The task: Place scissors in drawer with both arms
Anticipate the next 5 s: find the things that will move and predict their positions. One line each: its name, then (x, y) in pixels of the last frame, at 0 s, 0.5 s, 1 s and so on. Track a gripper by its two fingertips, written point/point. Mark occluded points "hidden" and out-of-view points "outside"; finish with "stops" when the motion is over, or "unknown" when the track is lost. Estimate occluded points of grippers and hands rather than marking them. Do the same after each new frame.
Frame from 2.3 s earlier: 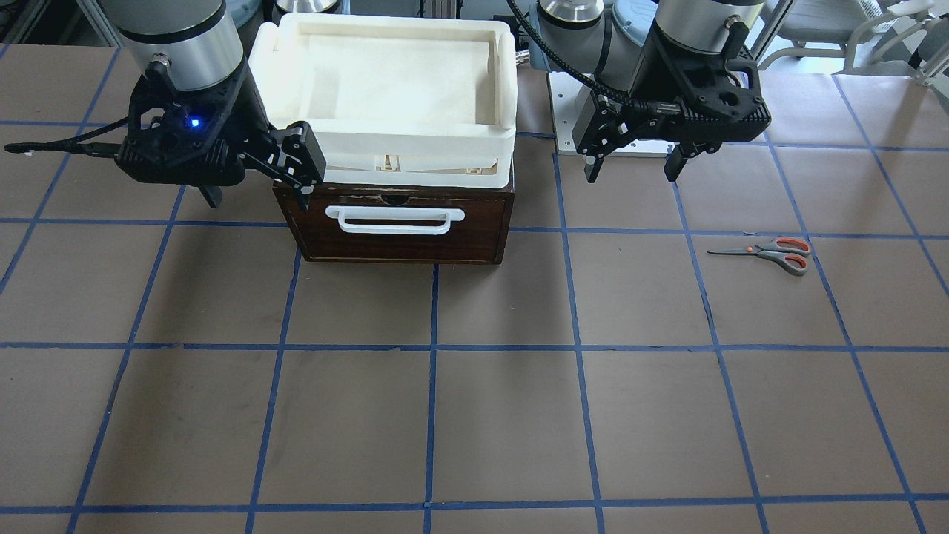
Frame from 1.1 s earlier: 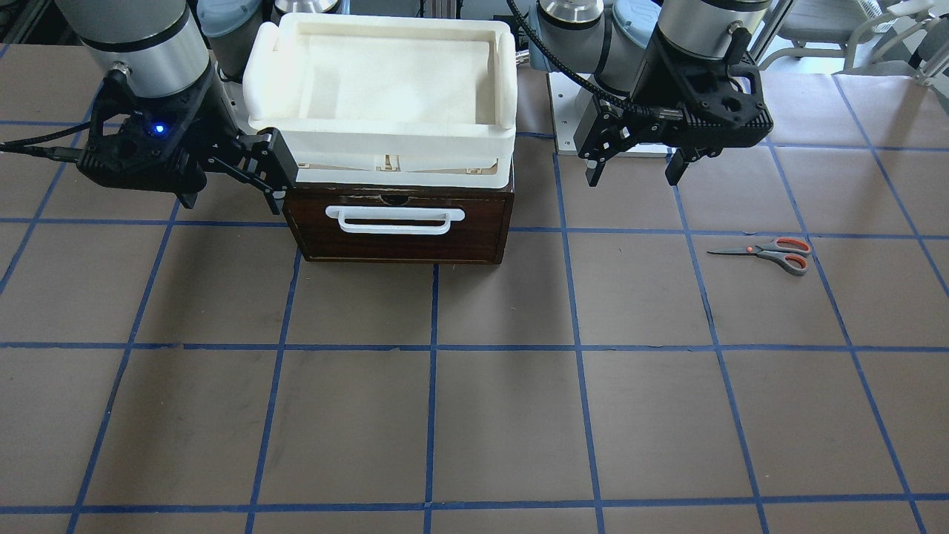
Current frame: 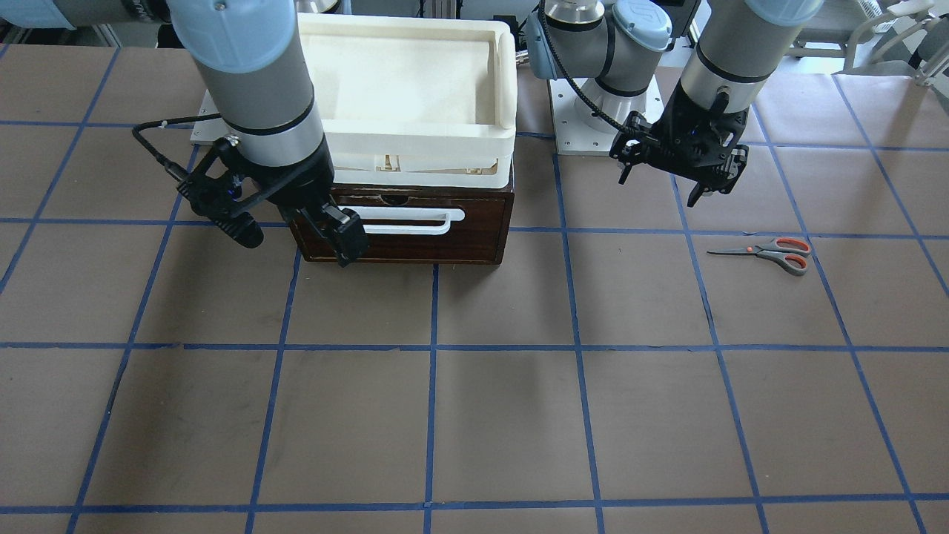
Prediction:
robot's left gripper: (708, 201)/(649, 177) (781, 200)/(740, 161) (813, 218)/(786, 174) (797, 249)/(779, 208) (777, 262)/(764, 223) (770, 268)/(760, 229) (769, 270)/(759, 232) (763, 268)/(758, 245) (764, 266)/(760, 250) (767, 267)/(763, 250) (768, 273)/(760, 242)
robot's right gripper: (362, 262)/(316, 217) (390, 271)/(358, 220) (408, 273)/(385, 220) (416, 275)/(394, 222) (416, 268)/(398, 215) (412, 265)/(396, 211) (411, 266)/(395, 212) stops

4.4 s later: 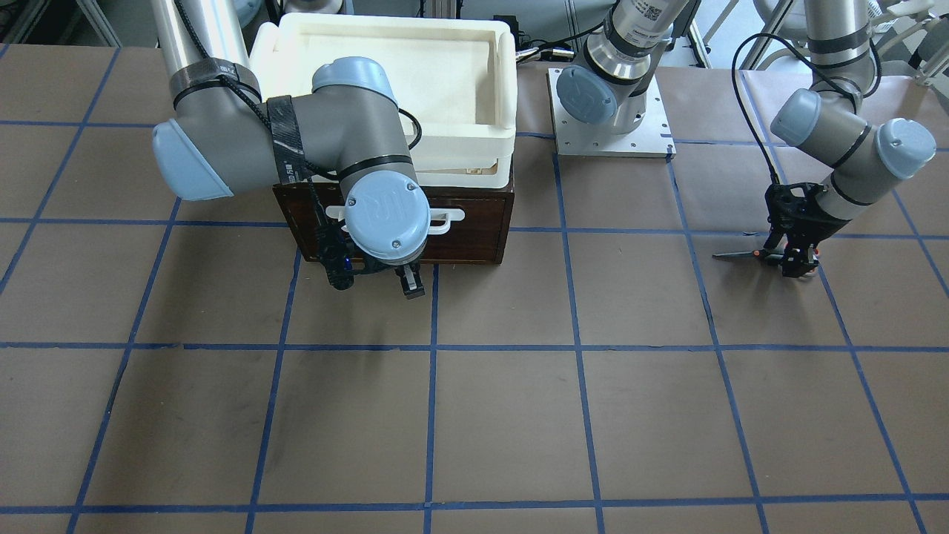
orange-handled scissors: (774, 258) (774, 258) (774, 258) (785, 260) (807, 263) (826, 266) (776, 274) (724, 277) (675, 242) (667, 215) (659, 188)
wooden drawer with white handle: (399, 206) (399, 208) (399, 210) (398, 213) (397, 219) (396, 224) (394, 231) (391, 238) (390, 245) (389, 249) (389, 254)
robot's left gripper: (767, 267)/(763, 250) (768, 272)/(761, 244) (767, 274)/(758, 238) (764, 270)/(758, 246) (777, 268)/(773, 253) (814, 278)/(806, 261) (800, 298)/(788, 277) (723, 294)/(710, 271) (671, 248)/(658, 225) (664, 212)/(651, 190) (653, 198)/(642, 175)
robot's right gripper: (409, 270)/(394, 217) (410, 271)/(395, 218) (411, 277)/(396, 224) (416, 294)/(398, 242) (417, 306)/(397, 254) (417, 321)/(396, 270) (418, 335)/(395, 284) (414, 347)/(390, 295) (414, 355)/(388, 303) (417, 366)/(389, 315) (416, 376)/(387, 325)

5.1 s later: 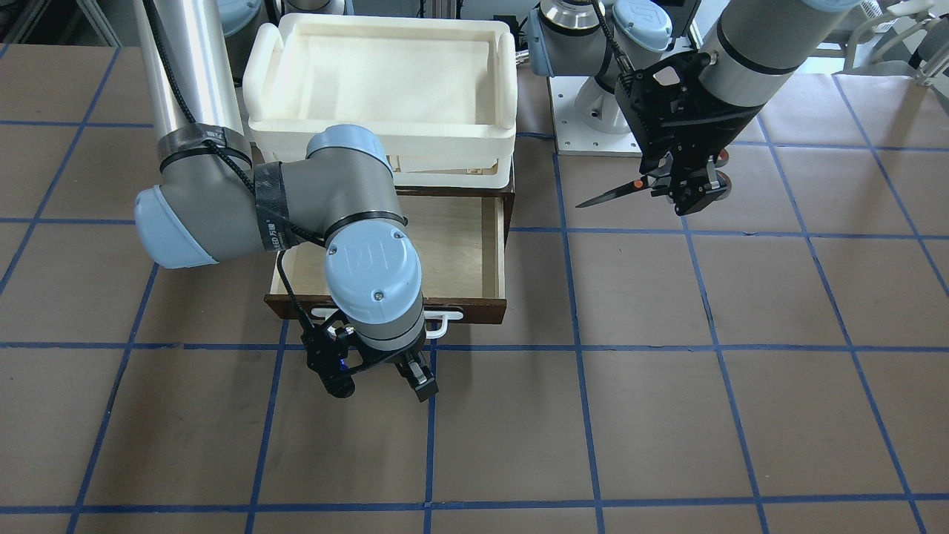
orange-handled scissors: (657, 182) (656, 184) (652, 186) (606, 200) (560, 213) (511, 225) (457, 232) (408, 239) (406, 243) (404, 249) (403, 252)
robot's left gripper: (652, 197)/(641, 175) (650, 200)/(640, 177) (649, 201)/(639, 179) (644, 204)/(633, 182) (578, 221)/(570, 199) (484, 245)/(481, 222) (423, 256)/(422, 234) (396, 247)/(397, 226) (393, 246)/(392, 224) (393, 251)/(391, 214) (400, 252)/(395, 195)
robot's right gripper: (414, 377)/(385, 326) (413, 382)/(383, 331) (416, 377)/(385, 326) (412, 356)/(379, 304) (387, 322)/(340, 274) (289, 292)/(215, 266) (254, 260)/(167, 255) (257, 243)/(171, 239) (263, 239)/(179, 238) stops

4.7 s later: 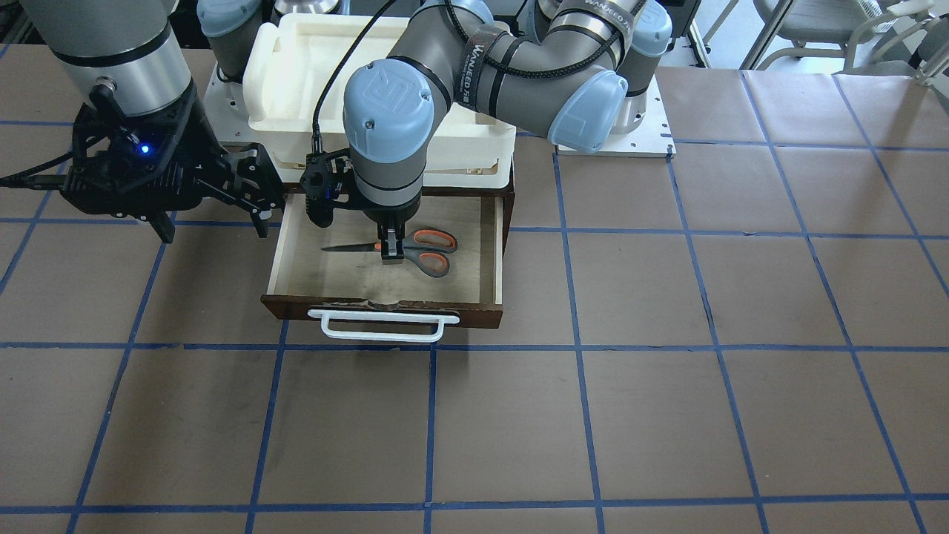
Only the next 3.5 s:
robot's left gripper: (393, 253)/(390, 206) (422, 251)/(412, 192) (554, 218)/(506, 166) (664, 184)/(589, 168) (681, 169)/(609, 175) (681, 181)/(612, 189) (681, 191)/(611, 198) (681, 188)/(609, 191)

